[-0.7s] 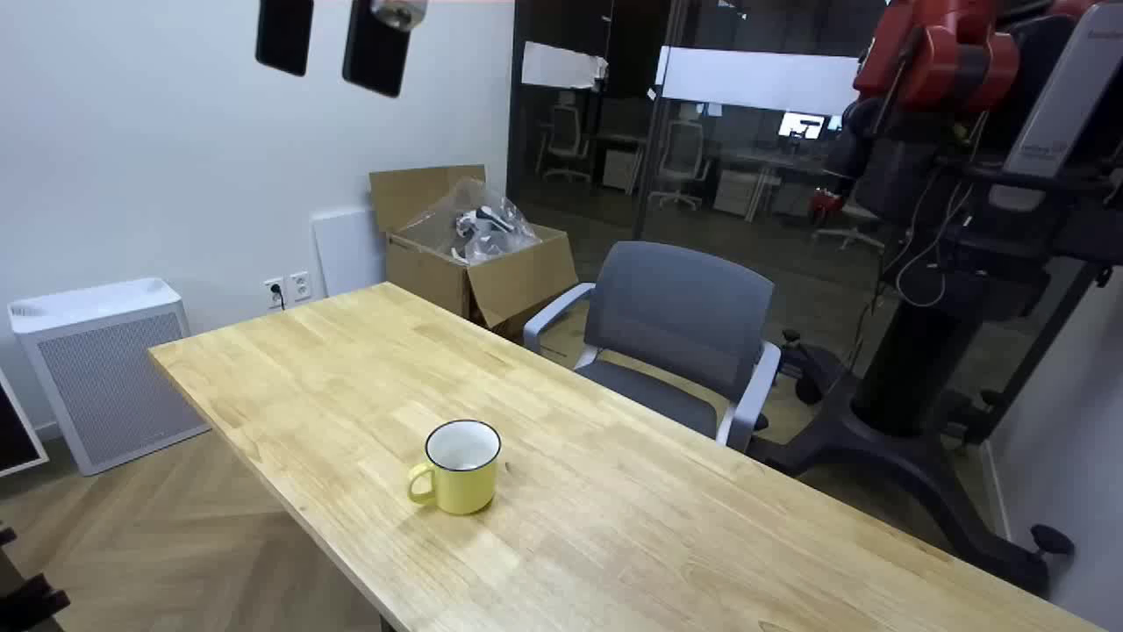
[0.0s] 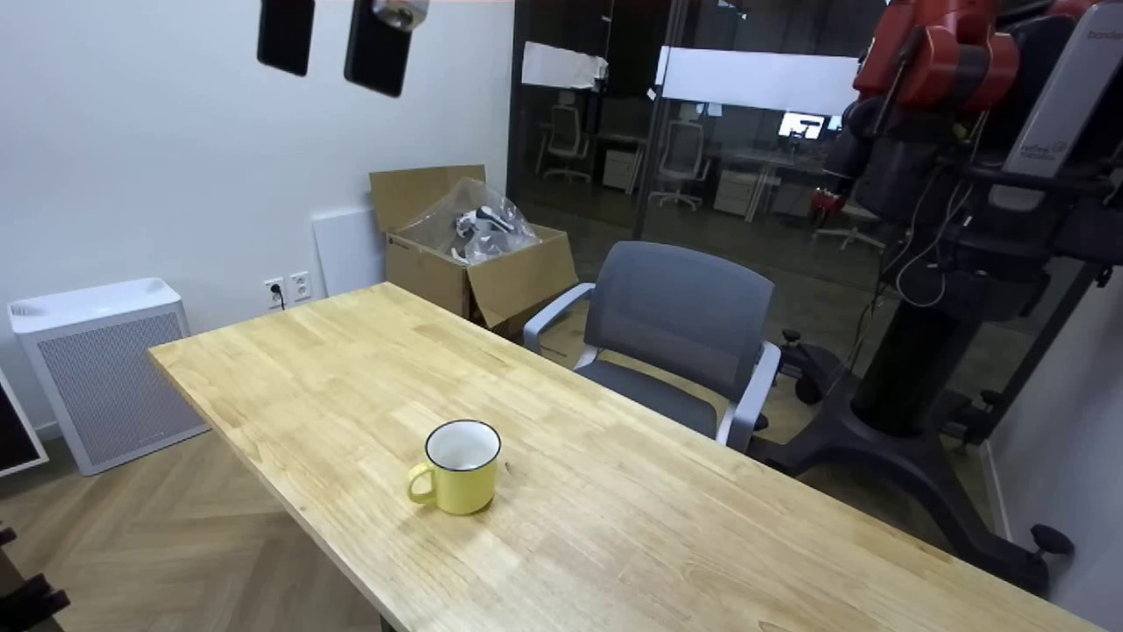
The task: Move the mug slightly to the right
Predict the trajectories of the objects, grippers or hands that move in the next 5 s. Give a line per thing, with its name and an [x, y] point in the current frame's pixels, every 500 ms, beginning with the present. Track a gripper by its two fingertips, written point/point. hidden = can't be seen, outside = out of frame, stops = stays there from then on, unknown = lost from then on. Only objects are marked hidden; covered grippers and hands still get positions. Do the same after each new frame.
gripper: [382, 82]/[294, 65] [435, 92]/[347, 77] [639, 203]/[555, 178] [640, 354]/[569, 325] [639, 358]/[571, 331] [594, 391]/[535, 364] [566, 406]/[510, 382] [522, 420]/[465, 398] [501, 444]/[439, 435] [514, 444]/[451, 438] [520, 434]/[456, 425]

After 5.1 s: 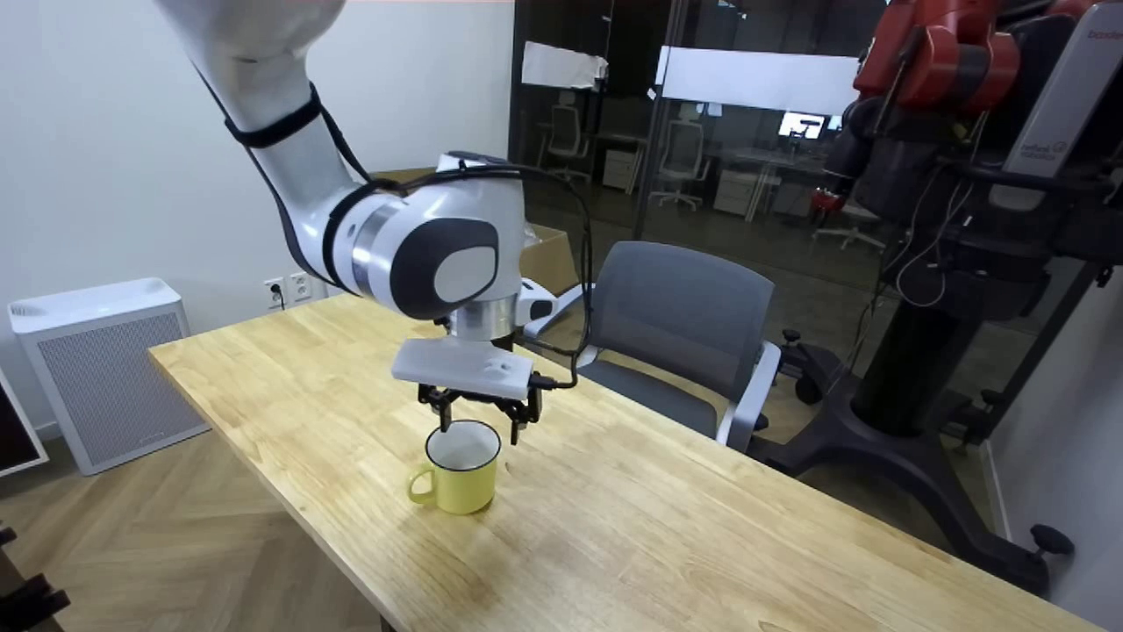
yellow mug: [460, 469] [460, 469] [458, 469] [454, 470] [454, 470] [454, 470] [461, 464] [463, 461] [465, 458] [517, 463] [565, 486]
gripper: [514, 439]/[450, 428] [518, 468]/[453, 451] [532, 485]/[466, 466] [539, 475]/[474, 457] [543, 461]/[479, 445] [544, 470]/[485, 453] [519, 469]/[491, 462] [503, 463]/[496, 461] [504, 461]/[497, 460] [551, 471]/[545, 467] [596, 506]/[591, 500]

